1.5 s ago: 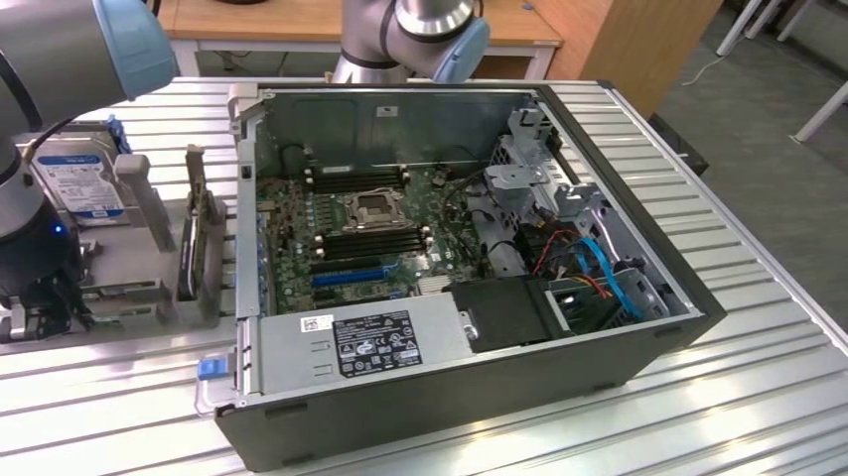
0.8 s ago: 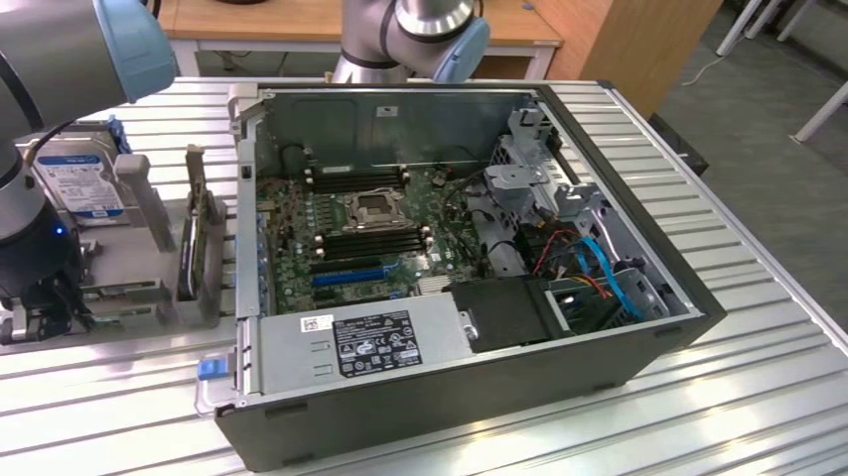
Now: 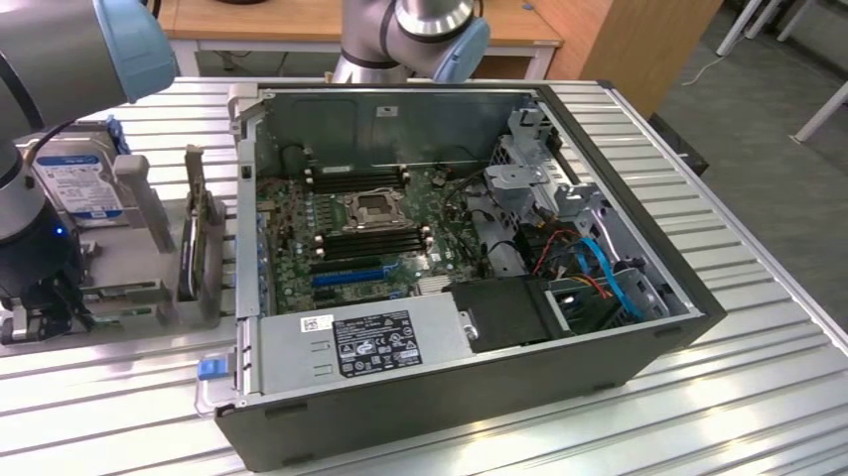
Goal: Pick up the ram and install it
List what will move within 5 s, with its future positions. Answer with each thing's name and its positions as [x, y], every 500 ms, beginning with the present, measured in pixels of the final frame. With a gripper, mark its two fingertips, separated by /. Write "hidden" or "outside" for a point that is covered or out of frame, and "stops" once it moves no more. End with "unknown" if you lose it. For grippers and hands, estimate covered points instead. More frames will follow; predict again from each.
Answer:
green RAM stick: [76, 321] [71, 316] [66, 311] [61, 305] [53, 295] [44, 283] [34, 269] [24, 253] [15, 238] [6, 219] [0, 199]
gripper: [79, 322]/[78, 325] [79, 322]/[78, 325] [78, 321]/[77, 324] [69, 310]/[67, 313] [59, 298]/[57, 301] [48, 285]/[47, 288] [37, 271]/[35, 275] [24, 256]/[22, 260] [11, 239]/[9, 243] outside outside

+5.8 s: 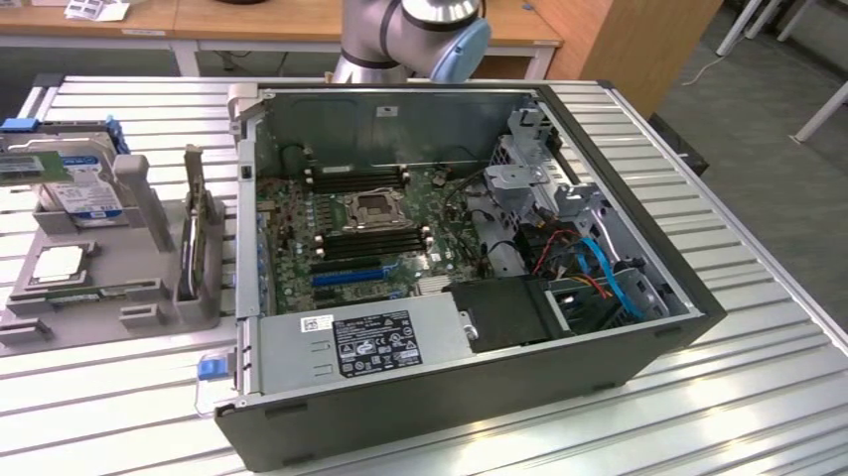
green RAM stick: [0, 171] [9, 170] [27, 169] [58, 168] [88, 168] [118, 167] [148, 165] [178, 164] [207, 163] [235, 162] [263, 160]
gripper: outside outside [14, 171]/[12, 175] [51, 169]/[49, 173] [85, 168]/[84, 172] [119, 167]/[118, 170] [151, 165]/[150, 169] [182, 164]/[182, 168] [212, 163]/[211, 166] [241, 162]/[241, 165] [269, 161]/[269, 164]

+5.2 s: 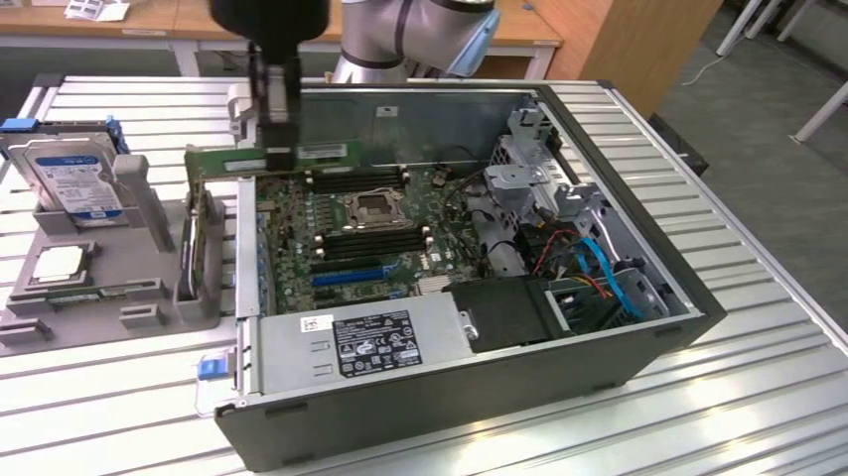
green RAM stick: [274, 160] [307, 158] [334, 156] [359, 155] [373, 155] [387, 155] [391, 152] [392, 149] [393, 146] [395, 142] [400, 138]
gripper: [279, 160]/[280, 163] [306, 159]/[307, 162] [332, 158]/[332, 161] [356, 157]/[357, 160] [378, 156]/[379, 159] [387, 156]/[388, 158] [388, 155]/[388, 158] [388, 153]/[388, 156] [388, 149]/[389, 152] [392, 145]/[393, 148] [396, 140]/[397, 143]

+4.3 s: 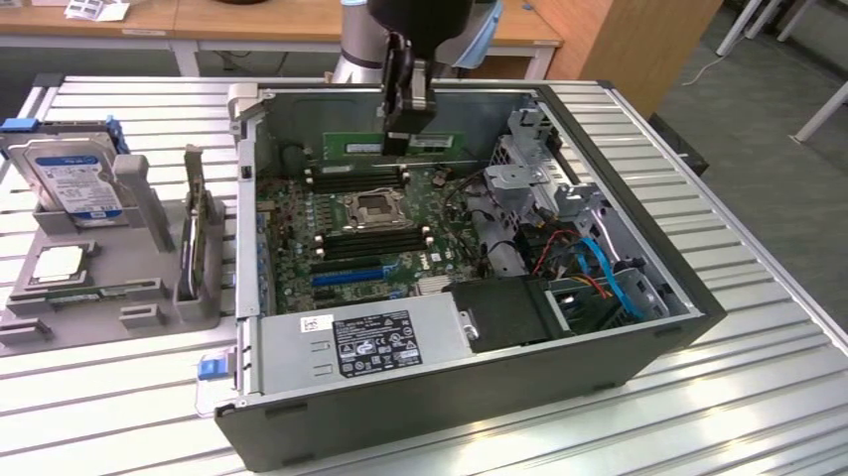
green RAM stick: [394, 144] [398, 140] [401, 136] [401, 136] [401, 136] [401, 136] [401, 136] [401, 141] [400, 148] [398, 155] [397, 161]

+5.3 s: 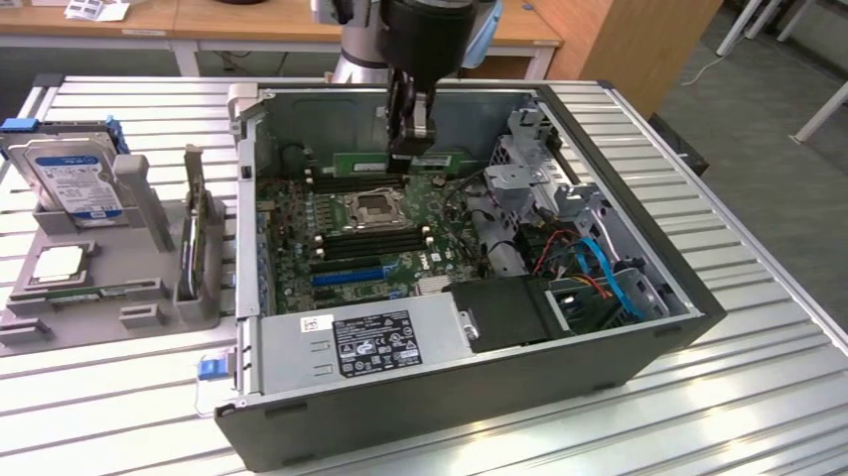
green RAM stick: [396, 165] [394, 167] [392, 170] [390, 175] [388, 181] [387, 188] [386, 194] [386, 200] [384, 206] [383, 212] [382, 217]
gripper: [394, 166]/[395, 169] [393, 170]/[393, 173] [389, 169]/[390, 171] [387, 175]/[388, 177] [385, 181]/[385, 184] [384, 188]/[384, 191] [383, 195]/[383, 198] [382, 201]/[383, 203] [381, 206]/[382, 209] [381, 212]/[381, 214] [380, 217]/[380, 220]

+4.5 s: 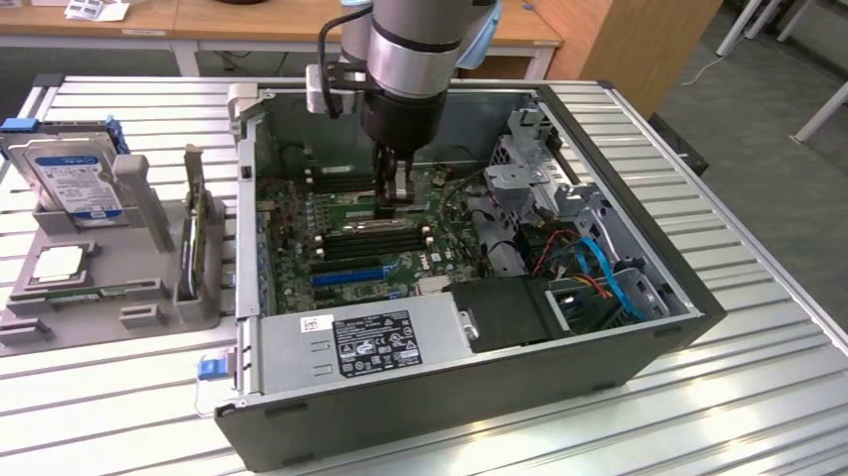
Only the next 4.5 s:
green RAM stick: [383, 212] [382, 217] [381, 223] [380, 229] [379, 232] [379, 236] stops
gripper: [381, 212]/[381, 214] [380, 217]/[380, 220] [379, 222]/[379, 225] [378, 228]/[378, 230] [377, 232]/[378, 235] stops

